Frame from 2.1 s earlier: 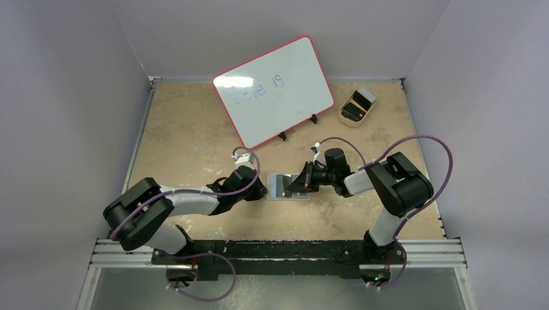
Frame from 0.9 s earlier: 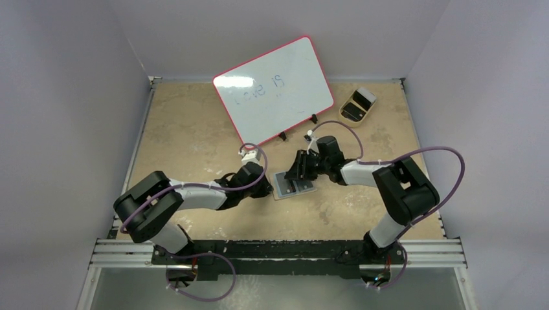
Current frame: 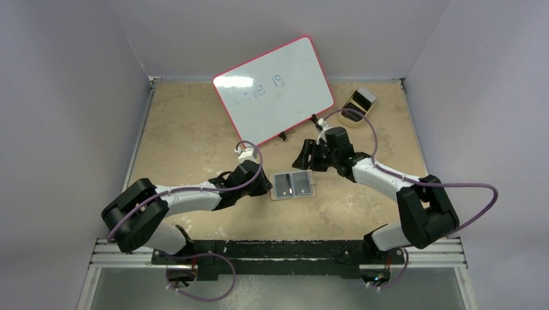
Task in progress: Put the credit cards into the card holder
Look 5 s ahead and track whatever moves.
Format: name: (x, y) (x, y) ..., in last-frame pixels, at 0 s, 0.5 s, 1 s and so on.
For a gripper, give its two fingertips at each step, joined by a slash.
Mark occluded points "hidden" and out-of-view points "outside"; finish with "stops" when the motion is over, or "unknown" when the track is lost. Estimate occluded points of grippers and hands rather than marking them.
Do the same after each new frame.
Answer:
robot's left gripper: (268, 186)/(271, 185) (272, 187)/(279, 186) (275, 186)/(278, 185) (275, 186)/(278, 186) (273, 186)/(277, 186) (280, 181)/(283, 180) (279, 183)/(282, 183) (279, 183)/(282, 183) (272, 184)/(276, 183) (276, 180)/(282, 179) (275, 183)/(282, 183)
robot's right gripper: (294, 165)/(304, 166) (301, 173)/(309, 175) (290, 173)/(298, 174) (292, 171)/(299, 172) (301, 167)/(313, 170) (306, 171)/(320, 175) (302, 172)/(310, 174) (300, 173)/(303, 173) (292, 172)/(296, 173) (284, 175)/(288, 177) (285, 175)/(288, 176)

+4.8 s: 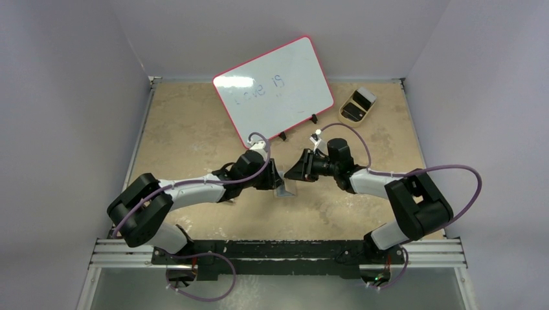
robot's left gripper: (276, 181)/(283, 182) (275, 181)/(282, 182) (278, 183)/(286, 184) (271, 172)/(280, 172) (267, 172)/(276, 172) (270, 177)/(279, 179) (272, 173)/(281, 176) (272, 171)/(273, 172) (261, 175)/(268, 176) (260, 181)/(271, 178) (265, 173)/(274, 172)

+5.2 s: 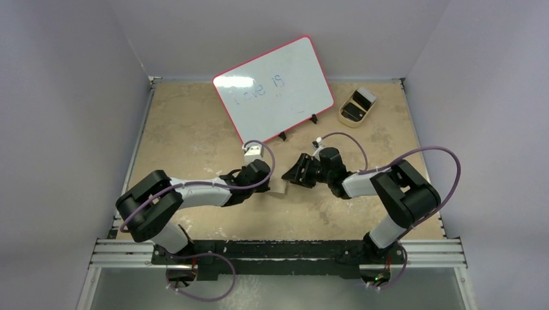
beige card holder: (276, 184) (277, 184) (289, 178) (316, 179) (317, 189) (310, 187) (310, 185) (281, 197) (273, 201) (272, 198) (267, 190)
robot's left gripper: (265, 181)/(268, 181) (266, 181)/(268, 181) (284, 182)/(286, 182) (266, 165)/(269, 164) (229, 157)/(233, 155) (233, 161)/(238, 158) (250, 169)/(256, 167) (235, 164)/(240, 162) (255, 196)/(260, 194) (269, 189)/(272, 188) (254, 171)/(258, 169)
robot's right gripper: (282, 177)/(289, 180) (278, 180)/(283, 184) (292, 180)/(294, 180) (319, 176)/(320, 176) (317, 183)/(321, 182) (275, 178)/(287, 176) (310, 176)/(322, 178) (279, 187)/(285, 188) (278, 187)/(285, 188) (284, 201)/(287, 201) (273, 190)/(279, 189)

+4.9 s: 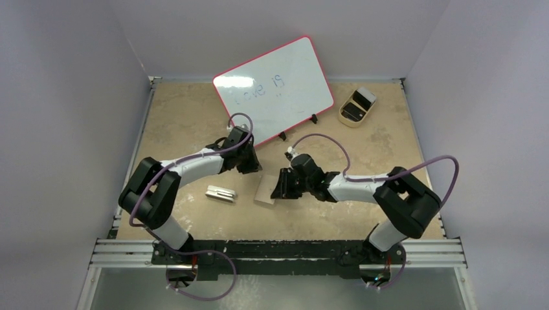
beige card holder: (267, 190) (267, 189) (265, 190) (261, 191) (259, 190) stops
robot's left gripper: (258, 170)/(262, 169) (251, 178)/(256, 177) (249, 180)/(253, 179) (252, 183)/(255, 182) (251, 184)/(255, 182) (248, 183)/(251, 182) (244, 182)/(248, 181) (239, 184)/(243, 183) (241, 185)/(245, 184) stops
robot's right gripper: (272, 196)/(276, 196) (275, 192)/(282, 186) (274, 196)/(279, 188) (273, 200)/(275, 190) (270, 198)/(272, 187) (266, 186)/(266, 186) (263, 185)/(263, 185) (262, 182)/(263, 182) (263, 183)/(266, 178) (267, 191)/(268, 183) (267, 191)/(269, 183)

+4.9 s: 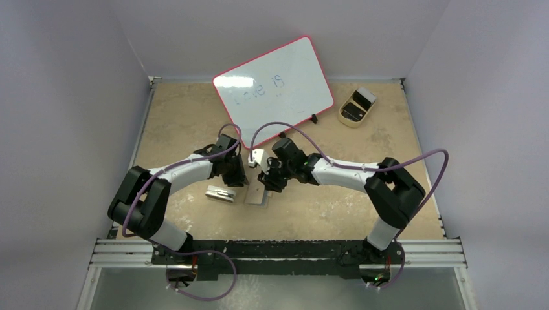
robot's left gripper: (244, 184)/(248, 183) (244, 184)/(248, 183) (243, 183)/(247, 182) (242, 183)/(246, 182) (245, 183)/(248, 182) (251, 187)/(254, 186) (260, 189)/(263, 188) (254, 181)/(258, 179) stops
robot's right gripper: (266, 188)/(268, 180) (266, 197)/(268, 189) (264, 192)/(264, 191) (263, 189)/(263, 189) (258, 180)/(258, 180) (262, 184)/(266, 178) (272, 188)/(275, 186) (281, 170)/(284, 170) (278, 180)/(281, 180) (273, 175)/(276, 175) (269, 178)/(272, 178)

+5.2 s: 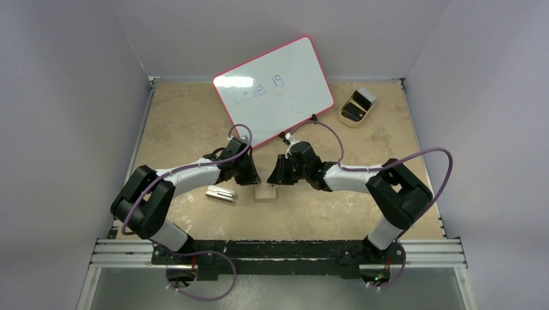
robot's left gripper: (258, 181)/(260, 180) (258, 180)/(261, 180) (258, 181)/(261, 180) (258, 181)/(261, 180) (258, 181)/(261, 180) (258, 181)/(261, 180) (258, 181)/(261, 180) (257, 181)/(260, 180) (252, 178)/(257, 176) (250, 192)/(256, 190) (251, 192)/(254, 191)

